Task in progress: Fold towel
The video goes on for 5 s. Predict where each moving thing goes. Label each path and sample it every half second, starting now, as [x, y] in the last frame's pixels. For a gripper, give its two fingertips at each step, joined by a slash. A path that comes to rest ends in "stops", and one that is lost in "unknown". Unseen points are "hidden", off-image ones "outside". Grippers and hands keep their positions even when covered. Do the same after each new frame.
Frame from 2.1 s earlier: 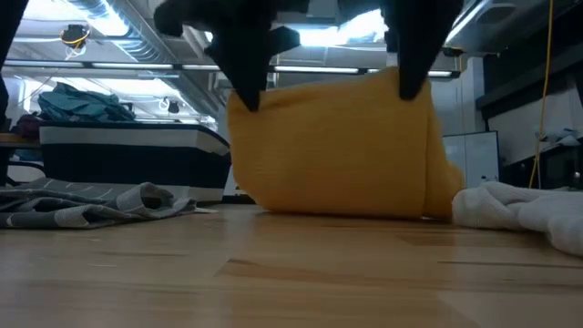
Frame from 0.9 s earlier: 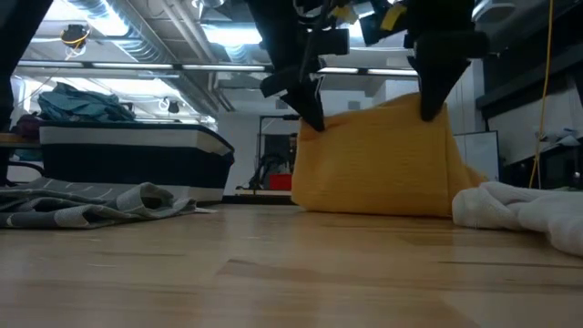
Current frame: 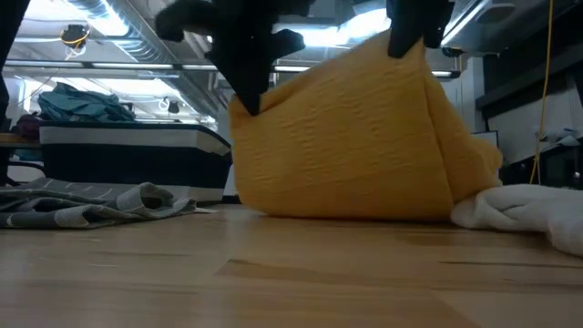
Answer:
yellow towel: [359, 139] [351, 137] [373, 151] [378, 179] [380, 193] [379, 199] [382, 200] [384, 200] [379, 199] [371, 198] [363, 198]
white checked towel: [528, 212] [535, 213] [541, 214] [541, 214] [540, 215] [536, 215] [534, 215] stops
robot's left gripper: [258, 114]/[256, 114] [237, 103]/[233, 102] [284, 109]/[282, 109] [309, 142]/[308, 142] [311, 198]/[306, 200] [323, 196]/[319, 205] [325, 138]/[326, 145] [351, 145]/[353, 145] [334, 195]/[336, 196] [315, 212]/[316, 212] [310, 118]/[311, 116]
robot's right gripper: [400, 55]/[400, 59] [413, 33]/[412, 41] [439, 85]/[438, 89] [448, 145]/[448, 146] [447, 172]/[447, 172] [449, 193]/[451, 187] [440, 194]/[445, 190] [443, 195]/[448, 191] [426, 158]/[433, 160] [448, 166]/[452, 165] [423, 114]/[429, 118]

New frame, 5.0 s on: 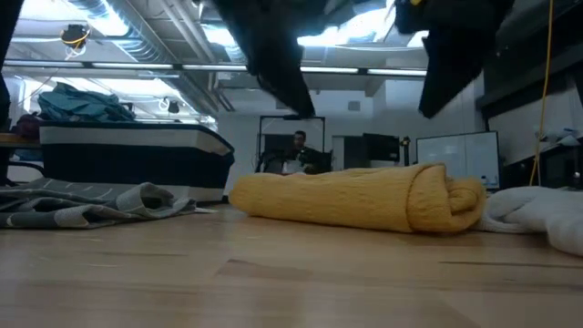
robot's left gripper: [310, 118]/[311, 116] [251, 24]/[253, 17] [163, 30]/[165, 24] [177, 124]/[184, 114] [196, 158]/[214, 137] [232, 177]/[253, 148] [245, 209]/[268, 181] [255, 208]/[276, 183] [256, 219]/[278, 196] [267, 215]/[290, 189] [276, 205]/[281, 199]
robot's right gripper: [423, 114]/[429, 118] [443, 41]/[443, 56] [468, 28]/[465, 52] [429, 43]/[427, 76] [401, 74]/[409, 110] [400, 100]/[415, 132] [400, 99]/[415, 132] [397, 149]/[419, 178] [372, 172]/[396, 203] [337, 166]/[364, 202] [326, 155]/[350, 192]

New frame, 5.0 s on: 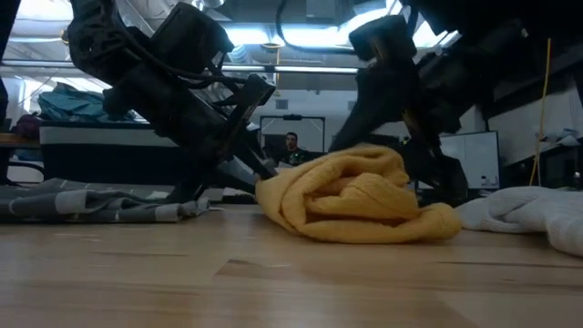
yellow towel: [353, 197] [290, 171] [226, 146] [102, 142] [77, 144] [69, 155] [66, 162] [64, 168] [61, 172] stops
robot's left gripper: [276, 205]/[281, 199] [290, 152]/[291, 150] [244, 81]/[244, 80] [154, 76]/[155, 75] [107, 91]/[108, 90] [79, 120]/[80, 119] [52, 146]/[65, 141] [58, 148]/[73, 144] [66, 136]/[73, 132] [62, 109]/[67, 104] [103, 89]/[108, 82]
robot's right gripper: [326, 155]/[350, 192] [312, 105]/[329, 145] [314, 74]/[327, 116] [312, 74]/[326, 115] [313, 75]/[327, 117] [313, 75]/[327, 117] [313, 75]/[327, 117] [313, 75]/[327, 117] [316, 72]/[329, 116] [318, 69]/[330, 115] [324, 62]/[334, 111]

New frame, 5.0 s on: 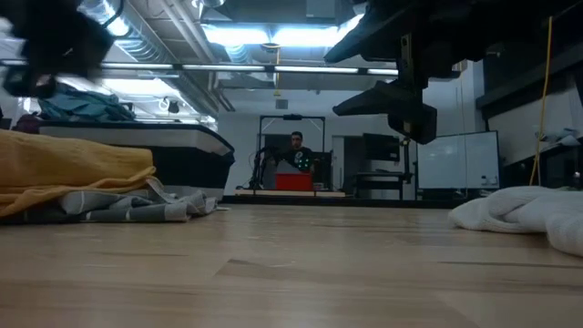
robot's left gripper: [103, 89]/[108, 82] [215, 50]/[215, 43] [316, 49]/[317, 23] [390, 40]/[397, 18] [382, 82]/[388, 69] [379, 88]/[386, 76] stops
robot's right gripper: [324, 62]/[334, 111] outside/[373, 44] outside outside outside outside outside outside outside outside outside

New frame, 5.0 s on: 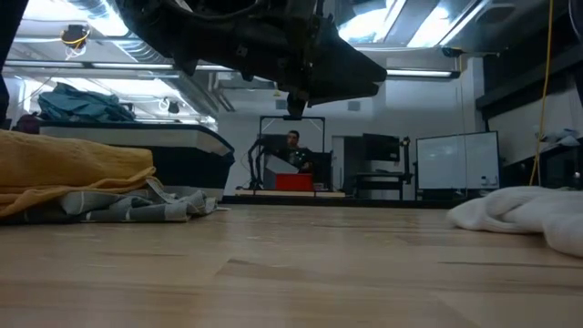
white checked towel: [528, 214] [529, 178] [514, 133] [508, 119] [502, 107] [497, 107] [489, 113] [482, 121] [433, 142] [397, 154] [369, 164]
robot's left gripper: [379, 89]/[385, 77] [387, 70]/[390, 61] [392, 48]/[392, 38] [376, 92]/[381, 87] [385, 69]/[385, 69] [371, 39]/[371, 39] [327, 46]/[327, 46] outside outside outside outside
robot's right gripper: outside outside [539, 52]/[541, 52] [492, 23]/[493, 24] [485, 20]/[487, 21] [498, 23]/[499, 24] [442, 51]/[456, 55] [432, 45]/[444, 51] outside outside [420, 85]/[442, 92]

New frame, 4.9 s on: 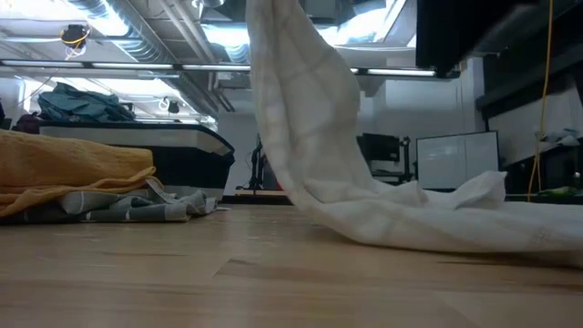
white checked towel: [369, 164] [368, 164] [363, 164] [357, 164] [349, 164] [373, 150] [418, 127] [331, 120] [322, 120] [337, 110] [346, 102]
robot's right gripper: [420, 69]/[438, 76] [408, 138]/[438, 148] [395, 185]/[430, 199] [388, 195]/[418, 207] [377, 207]/[396, 215] [370, 178]/[371, 178] outside outside outside outside outside

